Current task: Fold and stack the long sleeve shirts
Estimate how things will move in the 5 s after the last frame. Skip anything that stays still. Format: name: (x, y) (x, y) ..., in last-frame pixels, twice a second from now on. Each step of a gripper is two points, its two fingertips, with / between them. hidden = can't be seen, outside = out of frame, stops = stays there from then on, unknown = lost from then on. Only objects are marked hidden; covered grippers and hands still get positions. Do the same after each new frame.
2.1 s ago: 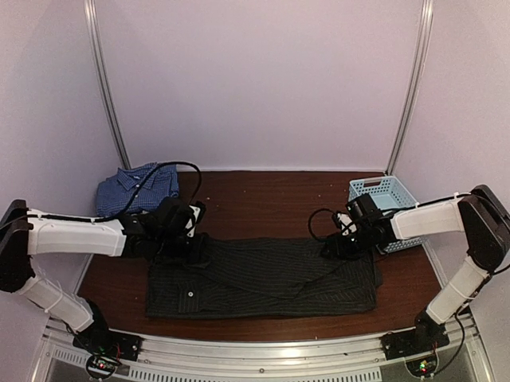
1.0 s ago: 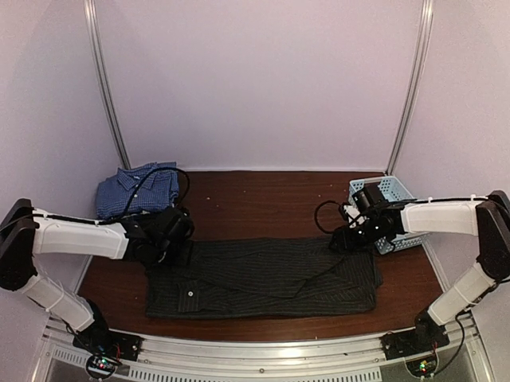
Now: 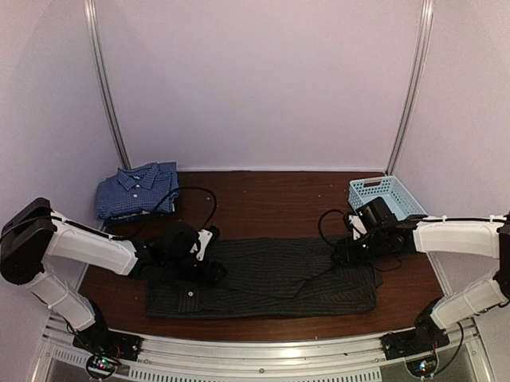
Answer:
dark pinstriped long sleeve shirt: (261, 278) (262, 277) (263, 276) (250, 271) (254, 266) (263, 264) (262, 262) (261, 257) (266, 250) (274, 251) (281, 254)
left gripper: (226, 272)/(218, 282) (224, 280)/(216, 288) (222, 287)/(215, 294) (228, 292)/(222, 299) (248, 291)/(242, 298) (258, 280)/(251, 289) (252, 268)/(244, 278) (237, 268)/(229, 278) (224, 286)/(217, 293) (234, 297)/(227, 304) (243, 308)/(233, 317)
right gripper: (331, 256)/(336, 263) (328, 258)/(333, 264) (325, 261)/(330, 266) (297, 232)/(302, 236) (291, 209)/(297, 213) (301, 206)/(307, 211) (306, 212)/(311, 216) (300, 209)/(305, 214) (297, 199)/(303, 203) (309, 194)/(313, 201) (313, 240)/(321, 251)

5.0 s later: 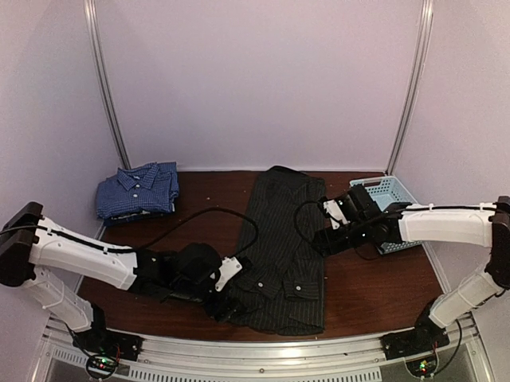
dark pinstriped long sleeve shirt: (281, 254) (281, 254) (281, 254) (281, 255) (281, 256) (281, 258) (281, 262) (282, 271) (283, 246) stops
left gripper: (244, 309)/(233, 318) (237, 315)/(218, 327) (234, 314)/(214, 325) (235, 314)/(215, 325) (235, 315)/(216, 326) (236, 316)/(217, 327) (234, 320)/(217, 329) (228, 321)/(219, 326) (247, 247)/(242, 251) (251, 238)/(247, 241) (242, 225)/(239, 229)
right gripper: (313, 244)/(321, 255) (319, 257)/(328, 270) (322, 266)/(331, 279) (314, 290)/(325, 304) (306, 315)/(319, 328) (300, 337)/(315, 349) (304, 342)/(320, 355) (316, 342)/(328, 352) (320, 257)/(327, 265) (320, 240)/(325, 246) (320, 226)/(326, 234)

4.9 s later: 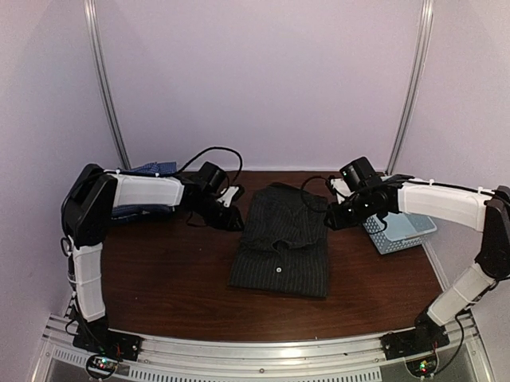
dark pinstriped long sleeve shirt: (282, 243) (282, 243) (282, 243) (283, 243) (284, 243) (285, 246) (279, 248) (278, 249) (274, 257) stops
left gripper: (244, 226)/(241, 230) (232, 217)/(229, 221) (224, 231)/(220, 235) (229, 248)/(224, 254) (244, 268)/(236, 277) (254, 284)/(242, 295) (240, 279)/(225, 297) (228, 263)/(210, 286) (218, 263)/(201, 285) (221, 268)/(201, 289) (224, 272)/(205, 292)
right gripper: (325, 221)/(330, 228) (289, 259)/(299, 269) (280, 246)/(288, 253) (285, 242)/(291, 249) (299, 244)/(306, 253) (312, 256)/(322, 266) (307, 288)/(318, 299) (299, 302)/(310, 312) (283, 326)/(299, 339) (290, 322)/(308, 337) (292, 320)/(311, 336)

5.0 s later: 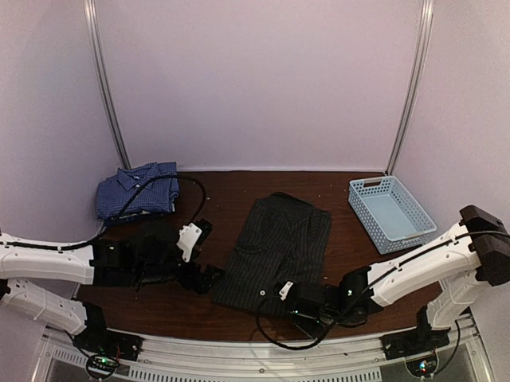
dark pinstriped long sleeve shirt: (274, 257) (281, 265) (285, 267) (289, 268) (290, 270) (285, 279) (281, 279) (276, 285) (267, 297) (269, 292) (270, 285)
left gripper: (225, 272)/(205, 292) (237, 308)/(207, 323) (239, 322)/(212, 334) (242, 329)/(219, 338) (243, 320)/(227, 329) (244, 320)/(228, 327) (244, 313)/(235, 318) (241, 320)/(235, 324) (233, 330)/(228, 334) (237, 298)/(233, 301) (241, 265)/(237, 268)
right gripper: (292, 320)/(312, 336) (313, 321)/(332, 337) (316, 318)/(337, 333) (317, 317)/(340, 331) (319, 323)/(338, 338) (316, 336)/(331, 351) (305, 341)/(326, 354) (306, 339)/(329, 355) (298, 340)/(321, 353) (300, 309)/(312, 317) (303, 274)/(309, 279)

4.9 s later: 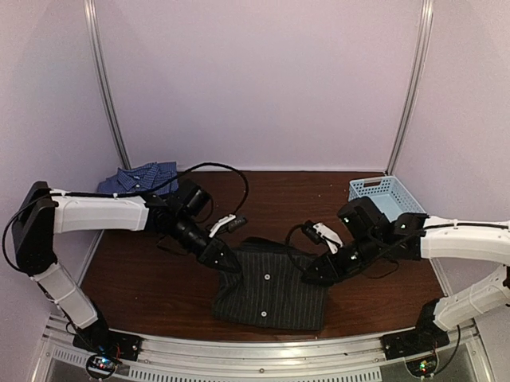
dark pinstriped long sleeve shirt: (271, 286) (267, 279) (269, 268) (269, 266) (270, 264) (270, 265) (270, 265) (270, 265) (271, 271) (269, 280) (278, 274)
left gripper: (241, 268)/(237, 271) (243, 252)/(239, 255) (241, 242)/(237, 245) (238, 241)/(234, 244) (233, 238)/(229, 242) (228, 231)/(223, 237) (241, 258)/(232, 266) (249, 276)/(236, 286) (247, 282)/(234, 293) (240, 287)/(228, 297) (233, 278)/(220, 291)
right gripper: (303, 278)/(308, 283) (305, 259)/(310, 264) (306, 250)/(311, 254) (307, 252)/(312, 256) (310, 249)/(315, 253) (309, 232)/(318, 240) (286, 221)/(298, 227) (274, 223)/(288, 228) (274, 237)/(284, 241) (273, 254)/(279, 257) (283, 250)/(289, 254)

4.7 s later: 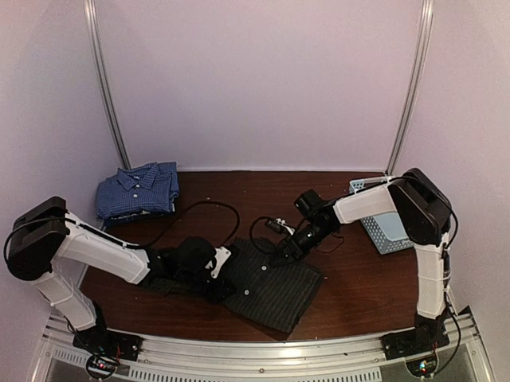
dark pinstriped long sleeve shirt: (267, 285) (288, 264) (340, 231) (350, 231) (312, 260) (293, 271) (292, 271) (294, 271) (300, 271) (310, 274) (312, 275)
left gripper: (237, 289)/(224, 298) (230, 269)/(216, 285) (215, 251)/(203, 270) (199, 242)/(192, 260) (191, 239)/(185, 256) (188, 238)/(183, 255) (188, 237)/(183, 254) (190, 235)/(184, 250) (189, 230)/(184, 245) (168, 193)/(167, 204) (162, 181)/(161, 190)
right gripper: (270, 262)/(277, 265) (294, 239)/(301, 244) (344, 208)/(350, 213) (331, 215)/(337, 219) (277, 263)/(284, 265) (260, 271)/(267, 273) (273, 243)/(281, 249) (283, 232)/(290, 240) (296, 243)/(302, 250) (318, 244)/(324, 253) (324, 243)/(329, 253)

